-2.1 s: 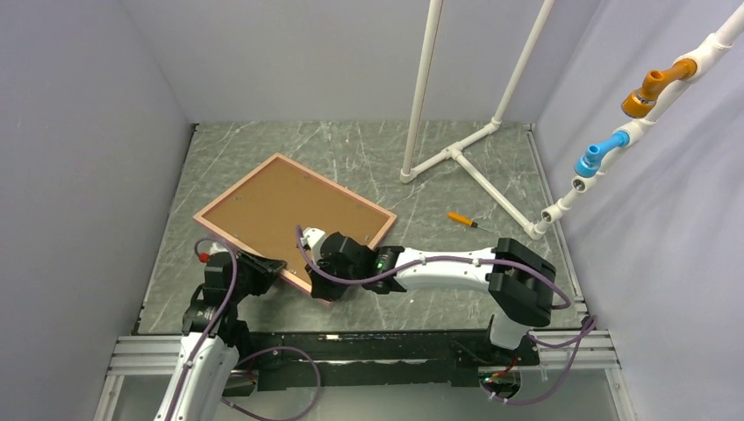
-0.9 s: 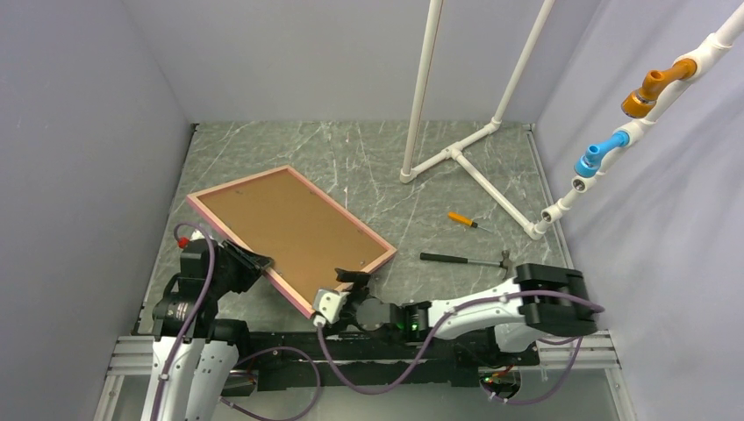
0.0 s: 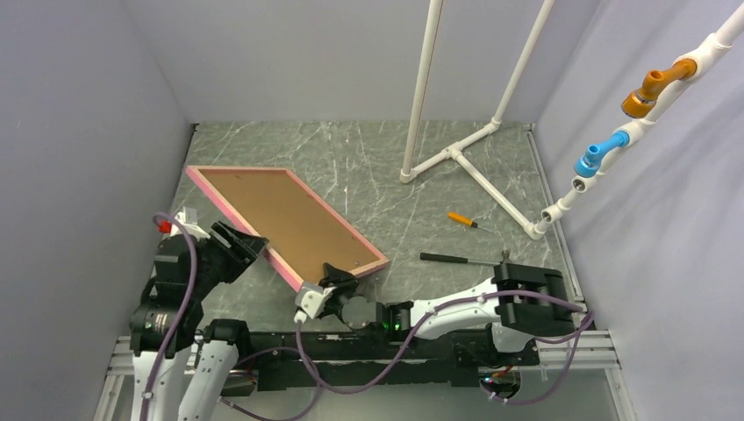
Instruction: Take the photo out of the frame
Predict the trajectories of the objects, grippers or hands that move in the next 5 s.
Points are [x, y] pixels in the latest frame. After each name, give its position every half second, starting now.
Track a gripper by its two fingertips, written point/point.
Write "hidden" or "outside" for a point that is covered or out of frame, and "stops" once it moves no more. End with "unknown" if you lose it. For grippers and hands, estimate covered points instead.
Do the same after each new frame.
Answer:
pink picture frame: [288, 222] [296, 204] [309, 196] [321, 188] [307, 194] [288, 203] [271, 219] [259, 250] [262, 255] [267, 257] [269, 255]
photo of building and sky: hidden hidden hidden [324, 187] [307, 195] [288, 204] [271, 220] [260, 250] [264, 256] [268, 259] [270, 259]
brown backing board: [289, 222] [298, 204] hidden hidden hidden hidden hidden hidden hidden hidden hidden
robot's left gripper: [252, 253]/[265, 239] [211, 250]/[232, 235] [220, 257]/[240, 242] [221, 260]/[241, 244] [221, 262]/[241, 247] [221, 264]/[241, 249] stops
robot's right gripper: [319, 272]/[323, 265] [329, 250]/[334, 242] [349, 225]/[356, 221] [357, 224]/[363, 220] [351, 224]/[356, 219] [340, 221]/[342, 216] [332, 228]/[333, 223] [326, 243]/[327, 240] [329, 239]/[331, 239] [335, 244]/[338, 246] [334, 235]/[351, 234]

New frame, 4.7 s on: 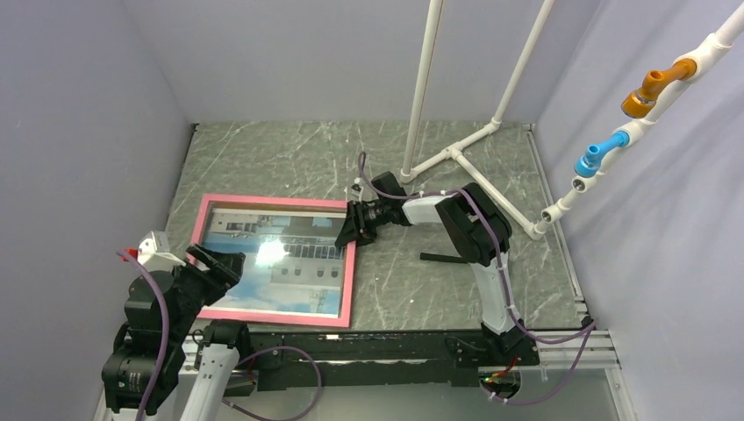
pink picture frame: [270, 258] [269, 255] [269, 255] [270, 246] [272, 230] [276, 187] [279, 166] [280, 159] stops
robot's left gripper: [222, 268]/[241, 253] [224, 269]/[244, 254] [239, 216]/[260, 203] [241, 170]/[264, 161] [228, 177]/[254, 170] [213, 182]/[240, 176] [219, 184]/[245, 178] [222, 184]/[247, 179] [235, 187]/[260, 182] [271, 210]/[295, 209] [273, 215]/[297, 216]
robot's right gripper: [336, 245]/[343, 248] [347, 231]/[370, 229] [339, 273]/[353, 271] [345, 269]/[353, 269] [341, 244]/[348, 245] [341, 196]/[348, 198] [343, 178]/[350, 179] [343, 172]/[349, 174] [346, 178]/[373, 181] [348, 272]/[370, 273] [336, 289]/[352, 290]

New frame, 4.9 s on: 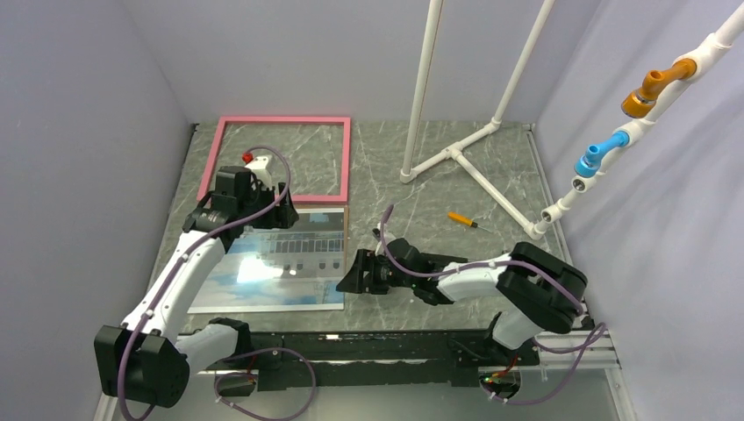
robot's left gripper: [273, 215]/[297, 216] [275, 215]/[299, 216] [274, 215]/[299, 216] [274, 227]/[298, 227] [276, 244]/[297, 244] [277, 250]/[298, 249] [277, 251]/[297, 250] [277, 251]/[297, 250] [277, 251]/[297, 250] [280, 252]/[296, 251] [292, 285]/[305, 281]
robot's right gripper: [337, 287]/[353, 288] [333, 295]/[346, 296] [327, 296]/[340, 296] [331, 297]/[346, 297] [333, 302]/[345, 302] [332, 303]/[344, 303] [331, 302]/[340, 303] [332, 301]/[337, 302] [332, 299]/[336, 300] stops

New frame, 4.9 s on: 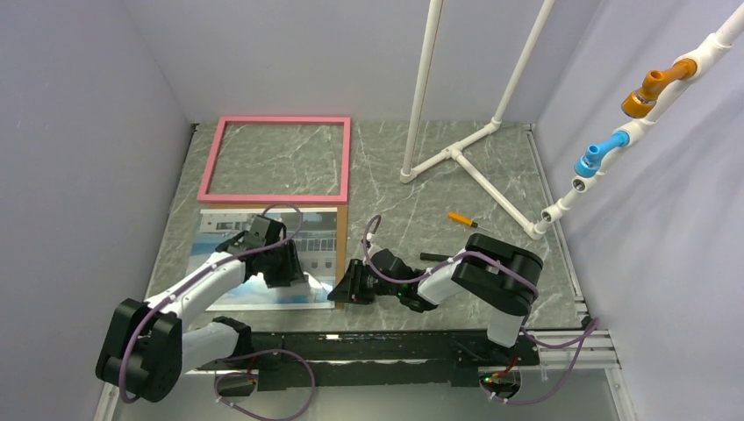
photo of building and sky: [263, 258] [263, 258] [263, 258] [266, 259] [273, 263] [279, 267] stops
robot's left gripper: [291, 282]/[303, 278] [299, 281]/[311, 277] [299, 281]/[311, 276] [297, 274]/[314, 268] [296, 270]/[314, 263] [294, 271]/[313, 264] [295, 273]/[314, 265] [295, 283]/[314, 276] stops
robot's right gripper: [328, 296]/[334, 298] [326, 296]/[332, 298] [332, 298]/[332, 298] [333, 296]/[333, 296] [337, 290]/[337, 290] [351, 299]/[351, 299] [357, 299]/[359, 299] [348, 294]/[355, 294] [344, 296]/[349, 296] [347, 286]/[354, 288] [343, 285]/[346, 286]

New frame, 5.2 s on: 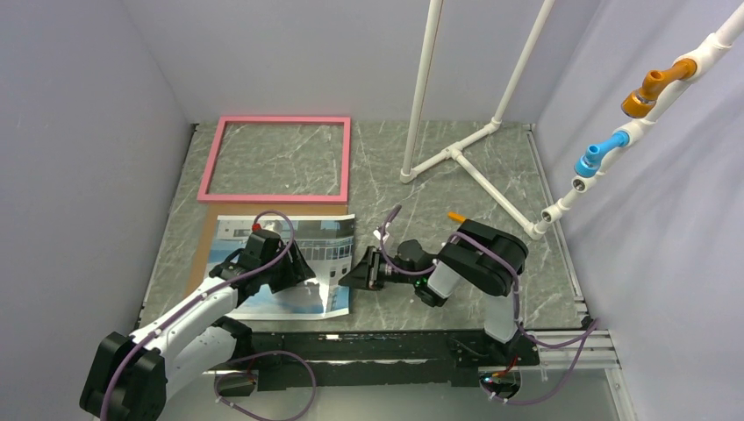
photo of building and sky: [282, 266] [281, 266] [289, 263] [307, 258] [348, 248] [365, 225] [306, 204] [270, 211] [289, 251] [274, 253] [268, 255]
robot's left gripper: [296, 282]/[313, 274] [295, 282]/[313, 275] [295, 269]/[315, 261] [300, 264]/[320, 256] [299, 248]/[319, 241] [272, 219]/[294, 214] [209, 226]/[233, 220] [207, 233]/[233, 227] [229, 240]/[253, 234] [239, 243]/[263, 237] [246, 244]/[268, 238]
robot's right gripper: [338, 282]/[341, 283] [338, 282]/[339, 282] [337, 270]/[337, 270] [359, 262]/[359, 262] [399, 259]/[399, 259] [401, 208]/[401, 208] [276, 183]/[276, 183] [310, 205]/[310, 205] [339, 242]/[339, 242] [333, 254]/[333, 254] [323, 257]/[337, 264]

